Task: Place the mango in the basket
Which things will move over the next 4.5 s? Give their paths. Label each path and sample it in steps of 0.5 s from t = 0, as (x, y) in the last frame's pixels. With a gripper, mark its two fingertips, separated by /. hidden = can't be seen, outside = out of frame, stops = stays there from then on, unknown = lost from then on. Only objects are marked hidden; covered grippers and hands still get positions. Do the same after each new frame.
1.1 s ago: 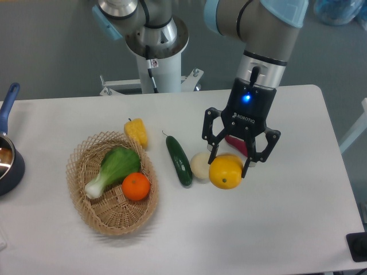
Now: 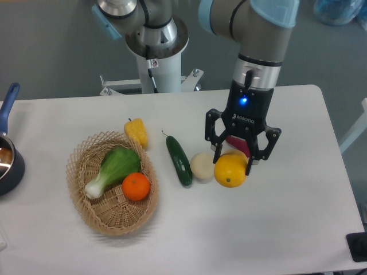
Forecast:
yellow mango: (231, 169) (217, 171) (166, 178) (140, 187) (113, 196) (106, 200) (104, 203) (107, 206) (109, 205) (111, 204)
gripper: (243, 169)/(233, 166) (229, 172)/(220, 169) (179, 180)/(170, 178) (142, 192)/(135, 188) (122, 197)/(115, 194) (123, 208)/(116, 204) (118, 207)/(112, 204) (122, 209)/(111, 204) (131, 213)/(101, 199) (189, 203)/(157, 192)

